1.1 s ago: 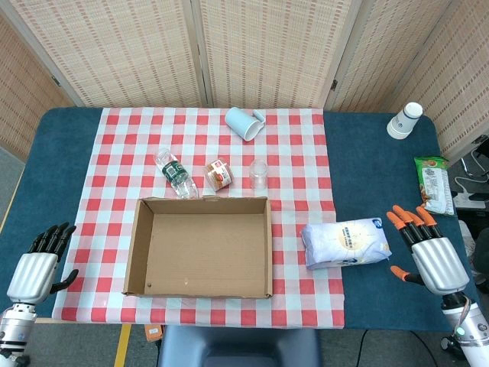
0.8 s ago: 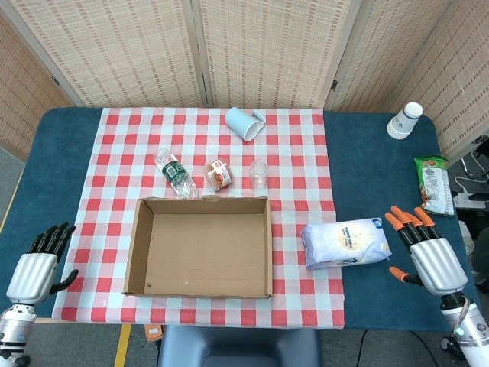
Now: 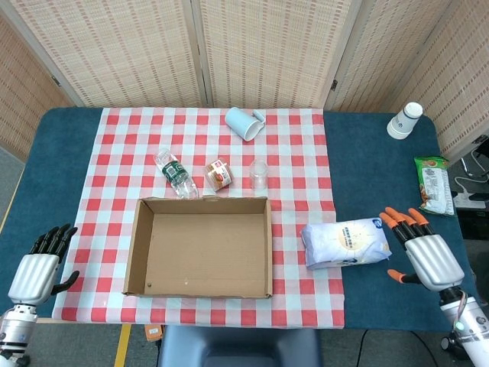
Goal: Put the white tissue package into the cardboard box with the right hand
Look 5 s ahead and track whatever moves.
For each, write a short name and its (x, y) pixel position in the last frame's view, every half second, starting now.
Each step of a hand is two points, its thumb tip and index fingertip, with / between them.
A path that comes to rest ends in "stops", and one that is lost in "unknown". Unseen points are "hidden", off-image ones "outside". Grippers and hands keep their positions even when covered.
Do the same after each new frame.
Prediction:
white tissue package: (346, 243) (346, 243) (346, 243) (346, 243) (346, 243) (348, 244) (345, 235) (313, 222) (214, 240) (198, 238) (196, 249)
left robot hand: (77, 272)/(76, 229) (75, 271)/(72, 227) (73, 270)/(70, 226) (73, 269)/(69, 226) (73, 269)/(70, 226) (74, 269)/(71, 226) (75, 270)/(71, 226) (75, 270)/(71, 226) (70, 268)/(65, 224) (65, 266)/(59, 221) (64, 265)/(58, 220)
right robot hand: (389, 271)/(381, 215) (368, 267)/(351, 215) (360, 263)/(341, 212) (355, 265)/(336, 216) (352, 264)/(334, 218) (354, 263)/(338, 225) (350, 256)/(335, 215) (323, 246)/(303, 201) (231, 262)/(200, 221) (209, 258)/(181, 220) (205, 253)/(172, 206)

